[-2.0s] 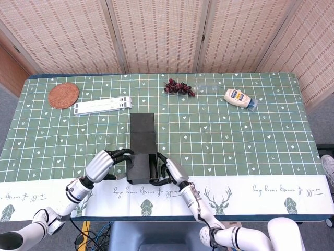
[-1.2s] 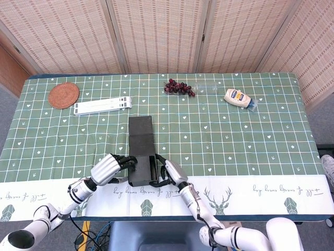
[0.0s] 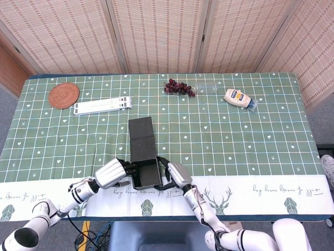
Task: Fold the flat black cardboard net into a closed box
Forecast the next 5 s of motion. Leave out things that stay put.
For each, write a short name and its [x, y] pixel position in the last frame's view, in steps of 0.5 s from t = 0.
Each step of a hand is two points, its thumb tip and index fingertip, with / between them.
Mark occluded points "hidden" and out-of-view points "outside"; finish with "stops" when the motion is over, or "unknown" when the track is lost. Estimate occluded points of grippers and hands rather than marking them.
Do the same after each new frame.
left robot hand: [130, 183]/[136, 170] [130, 185]/[137, 173] [130, 186]/[137, 174] [129, 186]/[136, 174] [126, 186]/[135, 170] [119, 182]/[133, 163] [110, 178]/[119, 151] [108, 179]/[108, 142] [114, 185]/[112, 148] [129, 189]/[127, 154] [138, 187]/[135, 154]
right robot hand: [154, 187]/[157, 158] [154, 187]/[157, 158] [155, 187]/[157, 158] [155, 187]/[156, 157] [155, 185]/[158, 156] [156, 183]/[160, 154] [157, 184]/[161, 152] [167, 190]/[168, 154] [177, 181]/[177, 141] [183, 175]/[184, 133] [187, 175]/[190, 132]

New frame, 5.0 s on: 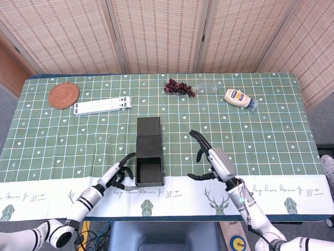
black cardboard box: [149, 155] [149, 155] [146, 152] [147, 152] [152, 163] [151, 171] [143, 167] [137, 163] [135, 161] [134, 157] [134, 158]
left robot hand: [138, 187]/[135, 154] [142, 186]/[136, 153] [139, 184]/[132, 155] [137, 189]/[131, 156] [141, 192]/[137, 159] [137, 186]/[139, 155] [131, 176]/[129, 147] [126, 175]/[121, 143] [117, 177]/[113, 142] [112, 180]/[109, 144] [110, 181]/[108, 144]
right robot hand: [187, 175]/[190, 132] [191, 174]/[195, 132] [196, 165]/[201, 130] [175, 157]/[180, 129] [159, 151]/[157, 127] [147, 159]/[142, 136] [140, 171]/[135, 146] [140, 173]/[131, 149] [141, 169]/[130, 149] [140, 166]/[131, 152] [142, 164]/[133, 153]

